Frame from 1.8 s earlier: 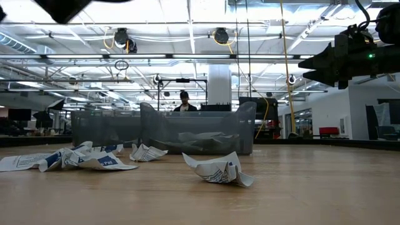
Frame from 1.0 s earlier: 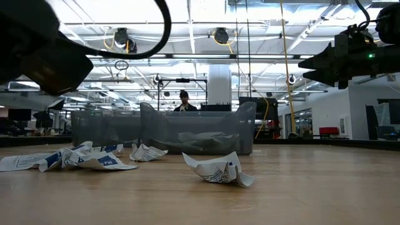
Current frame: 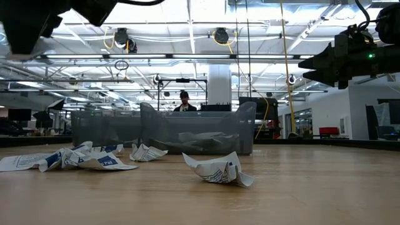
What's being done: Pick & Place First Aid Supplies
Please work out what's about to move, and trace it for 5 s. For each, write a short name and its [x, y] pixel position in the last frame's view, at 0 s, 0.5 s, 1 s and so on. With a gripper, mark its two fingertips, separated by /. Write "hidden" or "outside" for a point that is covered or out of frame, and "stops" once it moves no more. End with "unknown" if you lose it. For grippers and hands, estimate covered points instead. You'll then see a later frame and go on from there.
white paper packet: [28, 50] [67, 57] [94, 83] [107, 102] [109, 117] [112, 131] stops
white and blue gauze pad packet: [59, 160] [59, 160] [59, 160] [59, 160] [59, 160] [59, 160] [59, 160] [59, 160] [59, 160] [60, 158] [64, 152]
robot's left gripper: [12, 61]/[12, 61] [54, 63]/[54, 63] [103, 88]/[103, 88] [109, 108]/[109, 108] [123, 130]/[124, 130] [115, 129]/[131, 129] [117, 109]/[136, 105] [118, 98]/[127, 86] [75, 80]/[50, 55] [73, 88]/[31, 68] [57, 149]/[1, 154]

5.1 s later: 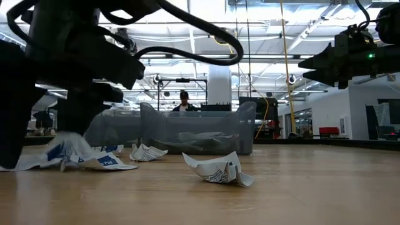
white and blue gauze pad packet: [29, 160] [44, 149] [57, 52] [96, 55] [130, 86] [126, 104] [126, 123] [128, 130] [130, 139] stops
white and blue gauze pad packet: [64, 151] [55, 158] [51, 161] stops
robot's left gripper: [59, 160]/[3, 168] [47, 161]/[34, 162] [58, 64]/[57, 64] [93, 63]/[93, 62] [129, 90]/[129, 90] [121, 103]/[121, 103] [124, 125]/[124, 125] [124, 127]/[130, 126] [125, 113]/[136, 110] [129, 103]/[132, 97] [94, 88]/[80, 70]

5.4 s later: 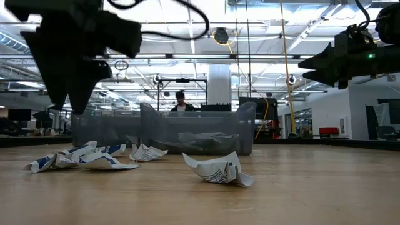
white and blue gauze pad packet: [79, 153] [81, 152] [80, 145] [83, 109] [87, 73] [106, 80] [109, 94] [119, 114] [130, 133] [130, 139] hidden
robot's left gripper: [79, 114]/[60, 105] [87, 158]/[68, 162] [79, 161]/[75, 162] [78, 107]/[78, 107] [76, 69]/[76, 69] [114, 89]/[114, 89] [113, 98]/[113, 98] [126, 124]/[126, 124] [131, 132]/[136, 131] [128, 123]/[140, 120] [125, 107]/[134, 102]

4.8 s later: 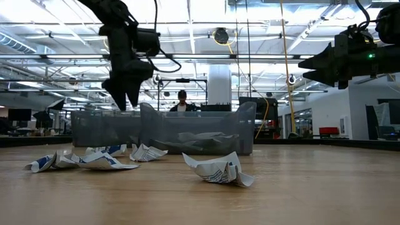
white and blue gauze pad packet: [107, 151] [107, 151] [107, 151] [107, 151] [107, 151] [116, 151] [120, 151] [119, 108] [107, 81] [114, 89] [124, 104]
robot's left gripper: [125, 113]/[136, 109] [128, 104]/[133, 97] [120, 92]/[114, 80] [94, 106]/[85, 91] [103, 139]/[94, 134] [119, 158]/[111, 156] [111, 158]/[111, 158] [104, 118]/[104, 118] [87, 76]/[87, 76] [114, 93]/[114, 93] [113, 103]/[113, 103]

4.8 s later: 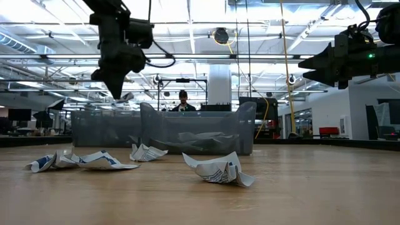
white and blue gauze pad packet: [123, 99] [127, 113] [131, 127] [132, 137] hidden hidden hidden hidden hidden hidden hidden
robot's left gripper: [118, 100]/[118, 100] [114, 114]/[114, 114] [128, 132]/[129, 132] [125, 131]/[134, 128] [127, 114]/[137, 109] [126, 104]/[130, 96] [98, 92]/[91, 77] [56, 76]/[27, 44] [92, 72]/[72, 39] [75, 104]/[48, 85] [63, 162]/[26, 167]

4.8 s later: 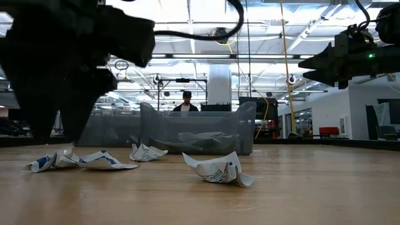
white and blue gauze pad packet: [51, 161] [55, 161] [54, 136] [46, 72] [72, 46] [124, 79] [121, 96] [122, 119] [125, 134] hidden hidden
robot's left gripper: [71, 141]/[40, 137] [65, 172]/[28, 182] [49, 172]/[47, 173] [40, 71]/[40, 71] [60, 54]/[60, 54] [116, 84]/[116, 84] [115, 96]/[115, 96] [119, 126]/[119, 126] [118, 129]/[128, 129] [120, 116]/[135, 113] [137, 95]/[147, 88]

